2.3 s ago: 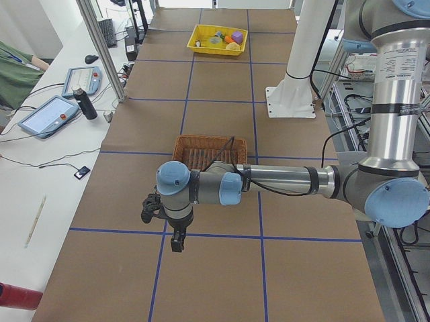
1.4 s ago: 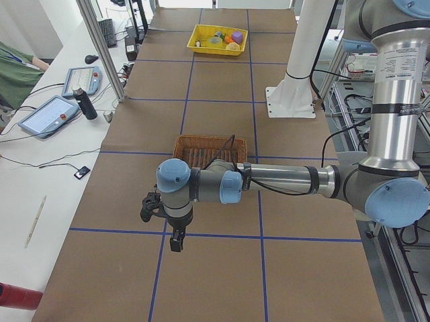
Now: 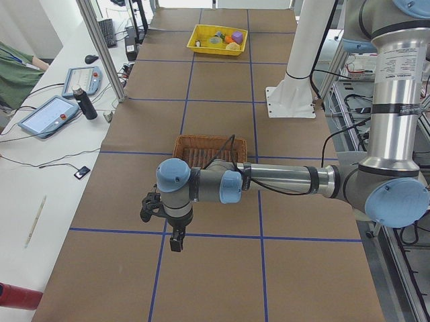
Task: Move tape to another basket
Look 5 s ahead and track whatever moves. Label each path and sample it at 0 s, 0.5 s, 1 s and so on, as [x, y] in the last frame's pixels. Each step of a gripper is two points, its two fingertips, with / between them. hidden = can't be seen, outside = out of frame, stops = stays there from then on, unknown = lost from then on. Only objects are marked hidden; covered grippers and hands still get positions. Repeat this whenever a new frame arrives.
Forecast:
yellow tape roll: [215, 42] [215, 42] [215, 42] [215, 42] [215, 42] [215, 42] [215, 42] [215, 42] [214, 41] [212, 37] [207, 32]
robot's left gripper: [180, 247]/[186, 223] [179, 244]/[186, 220] [178, 239]/[185, 215] stops
robot's right gripper: [216, 6]/[216, 1] [212, 5]/outside [207, 9]/[205, 4] [209, 20]/[204, 16] [213, 30]/[207, 26] [214, 37]/[208, 33] [214, 42]/[207, 38] [216, 45]/[209, 41] [214, 46]/[211, 45] [211, 41]/[210, 40] [205, 33]/[203, 33]

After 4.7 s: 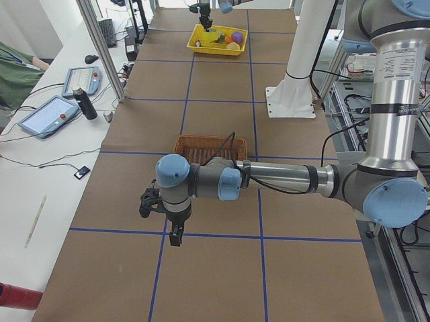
yellow tape roll: [210, 35] [203, 35] [196, 41] [198, 50] [203, 60] [211, 63] [220, 63] [229, 62] [235, 62] [239, 62] [239, 61]
robot's left gripper: [179, 242]/[184, 217] [175, 237]/[181, 213] [160, 229]/[168, 206] [154, 225]/[162, 201] [153, 203]/[158, 179] [162, 174]/[165, 150] [177, 125]/[176, 103] [194, 95]/[190, 74] [210, 79]/[207, 60] [223, 71]/[219, 52] [229, 69]/[225, 51]
robot's right gripper: [209, 36]/[207, 35] [198, 33]/[197, 32] [194, 39]/[193, 39] [196, 57]/[196, 57] [202, 65]/[201, 65] [211, 68]/[210, 69] [219, 67]/[218, 69] [226, 67]/[225, 69] [235, 68]/[234, 70] stops

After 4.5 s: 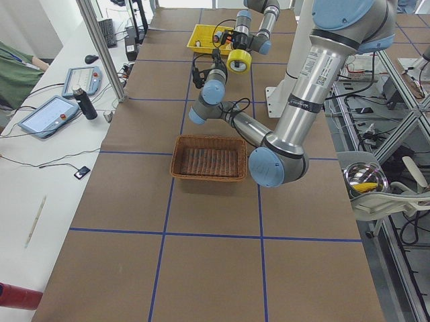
yellow tape roll: [239, 62] [239, 61] [239, 61] [239, 61] [239, 61] [239, 61] [239, 62] [239, 64] [239, 65] [238, 66] [225, 74]
robot's left gripper: [222, 71]/[219, 53] [228, 69]/[225, 51] [231, 65]/[228, 49] [235, 64]/[231, 49] [237, 62]/[234, 50] [237, 61]/[235, 51] [237, 60]/[235, 52] [237, 60]/[235, 52] [237, 59]/[236, 55] [237, 60]/[236, 56] [229, 61]/[228, 56]
robot's right gripper: [235, 67]/[234, 69] [234, 66]/[233, 69] [234, 66]/[233, 69] [234, 66]/[233, 69] [234, 66]/[233, 69] [234, 67]/[233, 69] [234, 66]/[233, 69] [235, 63]/[232, 69] [236, 59]/[232, 70] [236, 59]/[232, 69] [216, 48]/[213, 56]

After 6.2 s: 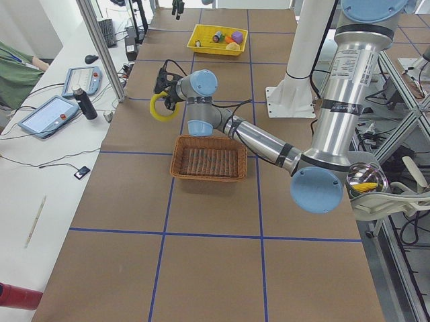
yellow tape roll: [164, 107] [178, 131] [191, 150] [200, 154] [209, 158] [210, 162] stops
robot's left gripper: [166, 98]/[167, 94] [168, 135]/[169, 130] [195, 143]/[195, 139] [207, 148]/[207, 145] [209, 154]/[209, 151] [208, 156]/[209, 147] [192, 156]/[194, 142] [162, 198]/[168, 179] [169, 240]/[176, 217] [178, 250]/[183, 226] [182, 241]/[185, 216]
robot's right gripper: [178, 22]/[175, 18] [188, 21]/[184, 15] [199, 19]/[196, 14] [205, 17]/[202, 11] [206, 16]/[203, 10] [206, 15]/[203, 9] [205, 13]/[203, 7] [205, 13]/[204, 7] [212, 13]/[211, 7] stops

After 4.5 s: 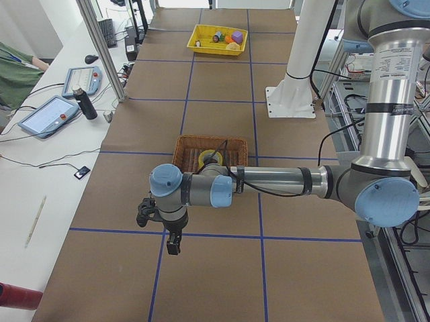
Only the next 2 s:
robot's left gripper: [177, 250]/[183, 226] [181, 242]/[185, 217] [182, 238]/[184, 213] stops

